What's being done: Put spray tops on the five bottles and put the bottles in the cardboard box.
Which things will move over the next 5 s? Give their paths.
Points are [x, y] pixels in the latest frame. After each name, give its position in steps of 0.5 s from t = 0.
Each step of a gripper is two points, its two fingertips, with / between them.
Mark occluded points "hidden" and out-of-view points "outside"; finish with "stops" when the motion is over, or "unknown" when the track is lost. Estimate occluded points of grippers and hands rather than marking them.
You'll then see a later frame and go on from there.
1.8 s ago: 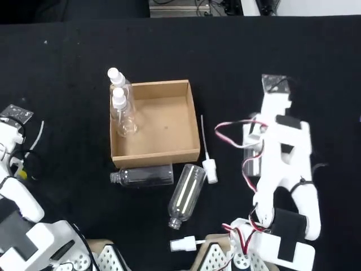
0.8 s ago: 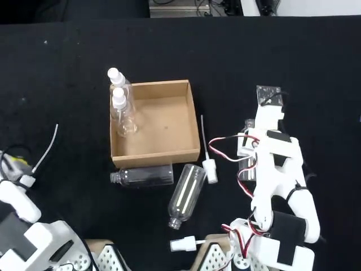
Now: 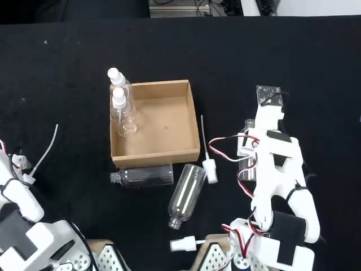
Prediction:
white spray top with tube: [34, 171] [36, 171] [38, 180] [38, 186] [38, 187] [38, 188] [36, 189] [30, 189] [30, 187] [30, 185] [31, 183]
left gripper: [12, 181]/[27, 189] [12, 181]/[26, 186] [16, 192]/[36, 182] [19, 199]/[41, 178] [20, 200]/[38, 177] [20, 199]/[39, 177] [19, 196]/[37, 178] [17, 191]/[27, 181] [18, 188]/[26, 179] [19, 185]/[27, 176] [21, 183]/[29, 174]

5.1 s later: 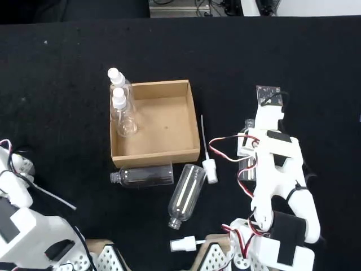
white spray top with tube: [31, 183] [17, 156] [2, 129] [58, 61] [112, 45] [147, 35] [163, 40] [162, 40] [154, 36] [159, 49] [170, 91]
clear plastic bottle: [248, 151] [229, 132] [210, 113] [178, 124] stops
left gripper: [21, 182]/[29, 173] [10, 152]/[14, 143] [0, 123]/[0, 112] [46, 45]/[64, 33] [98, 18]/[117, 12] [131, 2]/[151, 0] [150, 7]/[171, 2] [149, 7]/[171, 2] [140, 7]/[161, 1] [150, 30]/[174, 27] [141, 64]/[171, 57]
right gripper: [239, 145]/[259, 145] [219, 125]/[241, 121] [198, 105]/[222, 98] [159, 123]/[184, 108] [159, 121]/[186, 108] stops

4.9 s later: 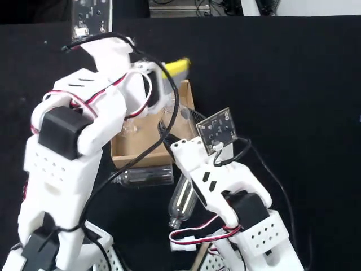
white spray top with tube: [169, 90] [172, 94] [207, 72] [248, 74] [293, 93] [320, 105] [320, 109] [315, 114] [313, 119] [317, 120] [317, 120]
clear plastic bottle: [181, 125] [180, 121] [207, 101] [242, 103] [283, 119] [308, 129] [309, 132] [306, 136] [305, 139] stops
left gripper: [161, 66]/[188, 60] [64, 56]/[105, 46] [53, 101]/[71, 96] [52, 123]/[59, 120] [56, 131]/[63, 126] [58, 135]/[65, 130] stops
right gripper: [159, 121]/[187, 108] [159, 114]/[190, 104] [188, 93]/[222, 88] [226, 93]/[259, 92] [270, 106]/[298, 112] [296, 114]/[322, 124] [296, 116]/[324, 127] [292, 118]/[322, 130] [291, 119]/[323, 132] [294, 118]/[326, 132] [295, 118]/[326, 133]

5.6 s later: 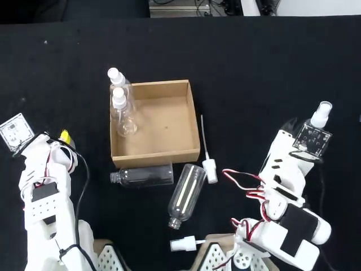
white spray top with tube: [318, 121] [319, 122] [313, 120] [314, 123] [314, 124] [316, 118] [296, 106] [240, 104] [167, 111] [127, 121] [123, 125]
clear plastic bottle: [309, 141] [309, 141] [304, 140] [305, 143] [305, 143] [306, 136] [288, 122] [236, 116] [168, 125] [131, 139] [127, 142]
left gripper: [58, 135]/[65, 130] [58, 135]/[65, 130] [58, 135]/[65, 130] [58, 135]/[65, 130] [58, 135]/[65, 130] [58, 135]/[65, 130] [58, 136]/[66, 131] [59, 137]/[66, 132] [54, 138]/[61, 134] [50, 137]/[57, 132] [49, 135]/[56, 131]
right gripper: [296, 118]/[325, 134] [301, 116]/[327, 133] [297, 115]/[320, 129] [296, 118]/[320, 131] [296, 120]/[319, 132] [298, 114]/[324, 126] [277, 102]/[309, 110] [219, 102]/[255, 97] [147, 121]/[179, 105] [109, 136]/[138, 118] [106, 137]/[132, 120]

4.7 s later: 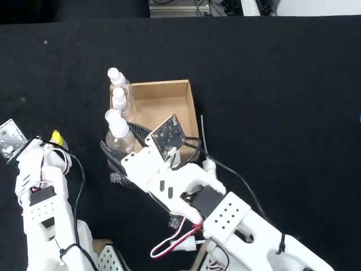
white spray top with tube: [118, 129] [125, 122] [118, 111] [116, 109] [116, 111] [116, 116] [117, 119] [117, 120] [122, 119] [123, 121] [122, 126]
clear plastic bottle: [122, 145] [130, 139] [124, 131] [123, 129] [123, 131] [124, 135] [125, 138] [125, 138] [128, 138] stops
right gripper: [102, 141]/[129, 123] [109, 134]/[135, 118] [104, 125]/[129, 111] [103, 124]/[127, 110] [103, 125]/[127, 110] [104, 128]/[128, 114] [105, 132]/[129, 118] [107, 133]/[131, 120] [109, 132]/[136, 121] [111, 135]/[140, 123] [112, 137]/[141, 124]

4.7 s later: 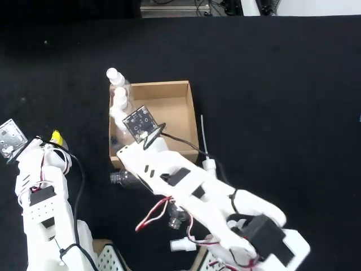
white spray top with tube: [122, 124] [122, 127] [123, 127] [123, 127] [122, 126] [122, 126] [124, 126] [122, 126] [118, 127] [117, 127] [111, 128]
clear plastic bottle: [129, 139] [129, 140] [130, 140] [129, 140] [129, 140] [129, 140] [130, 139] [129, 140] [127, 141] [125, 142] [120, 143]
right gripper: [112, 137]/[141, 124] [112, 137]/[141, 124] [120, 143]/[143, 129] [133, 137]/[148, 129] [142, 133]/[151, 129] [145, 132]/[153, 127] [151, 130]/[159, 126] [147, 131]/[155, 127] [140, 132]/[148, 128] [139, 133]/[147, 130] [136, 135]/[143, 131]

